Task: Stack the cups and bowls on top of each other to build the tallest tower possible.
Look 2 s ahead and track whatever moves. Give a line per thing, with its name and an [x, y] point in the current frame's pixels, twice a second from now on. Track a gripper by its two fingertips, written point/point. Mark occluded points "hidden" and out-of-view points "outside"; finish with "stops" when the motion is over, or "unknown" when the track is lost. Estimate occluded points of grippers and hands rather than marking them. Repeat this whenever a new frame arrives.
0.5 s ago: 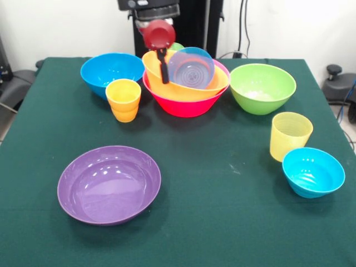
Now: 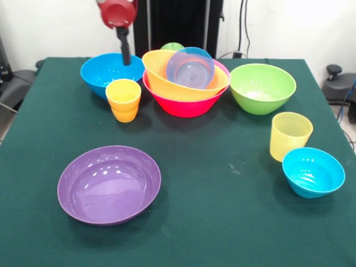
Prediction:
gripper: [128, 62]/[128, 62] [122, 43]/[115, 49] [139, 26]/[128, 32] [153, 28]/[139, 32] [144, 28]/[128, 32]

